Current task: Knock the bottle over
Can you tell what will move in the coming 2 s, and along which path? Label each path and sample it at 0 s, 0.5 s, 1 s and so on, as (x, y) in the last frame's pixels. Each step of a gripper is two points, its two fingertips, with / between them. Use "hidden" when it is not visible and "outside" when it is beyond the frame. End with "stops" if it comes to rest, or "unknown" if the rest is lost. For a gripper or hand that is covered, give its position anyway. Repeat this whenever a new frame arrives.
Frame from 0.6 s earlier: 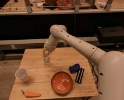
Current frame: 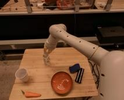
robot gripper: (45, 53)/(47, 54) (45, 47)/(48, 48) (48, 48)/(50, 48) (48, 49)/(50, 50) (45, 55)/(47, 56)

